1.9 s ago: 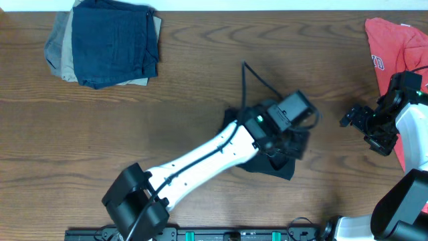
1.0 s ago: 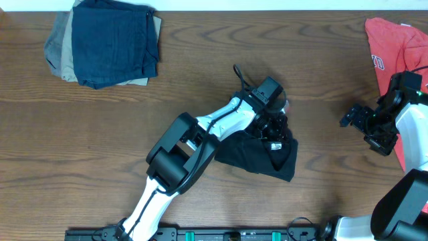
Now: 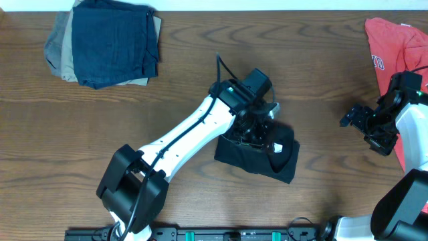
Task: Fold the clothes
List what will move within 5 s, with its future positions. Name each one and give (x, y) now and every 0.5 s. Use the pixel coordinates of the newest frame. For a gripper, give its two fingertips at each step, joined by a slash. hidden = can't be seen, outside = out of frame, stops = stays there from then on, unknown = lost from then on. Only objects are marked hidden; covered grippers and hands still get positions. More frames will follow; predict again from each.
black folded shirt: (259, 147) (264, 149) (272, 152) (272, 152) (270, 152) (279, 156) (286, 160) stops
robot's left gripper: (265, 148)/(274, 150) (269, 168)/(276, 171) (291, 184)/(299, 188) (300, 165)/(308, 169) (243, 132)/(253, 132) (262, 151)/(271, 152) (270, 156)/(276, 157) (259, 132)/(269, 134) (271, 129)/(281, 131) (279, 139)/(288, 140) (266, 124)/(286, 126)

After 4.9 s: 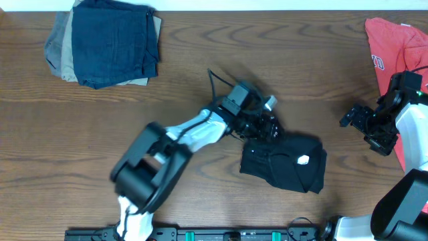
black folded shirt: (284, 159) (284, 159) (284, 159) (284, 159) (285, 159) (234, 116) (186, 75) (156, 33) (133, 28) (122, 31) (117, 36)
robot's left gripper: (273, 132)/(288, 134) (208, 124)/(235, 122) (225, 137)/(252, 142) (249, 149)/(272, 155) (257, 154)/(262, 155) (202, 109)/(207, 109) (156, 69)/(160, 70) (141, 29)/(146, 30) (110, 26)/(116, 25) (90, 35)/(95, 34) (67, 55)/(93, 45)

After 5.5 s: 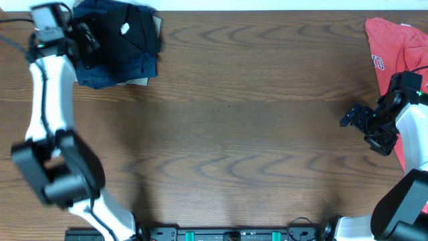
robot's left gripper: (48, 53)/(79, 37) (44, 96)/(78, 71) (112, 152)/(145, 138) (123, 182)/(156, 170) (126, 151)/(159, 148) (121, 124)/(157, 128) (117, 130)/(152, 130) (118, 135)/(151, 133) stops
robot's right gripper: (343, 125)/(371, 146) (343, 125)/(371, 146) (343, 125)/(371, 146) (343, 125)/(371, 146) (343, 125)/(371, 146) (343, 125)/(371, 146) (343, 125)/(371, 146) (343, 125)/(371, 146) (343, 125)/(371, 146) (343, 125)/(371, 146) (351, 117)/(380, 140)

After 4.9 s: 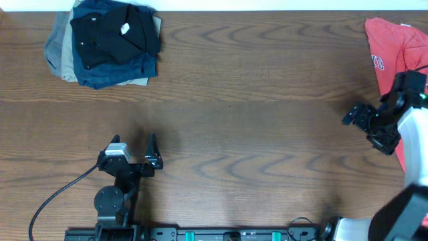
robot's right gripper: (347, 121)/(375, 143) (357, 109)/(390, 131) (345, 115)/(381, 128) (308, 130)/(340, 128) (305, 135)/(340, 132) (312, 129)/(353, 123) (305, 137)/(342, 131) stops

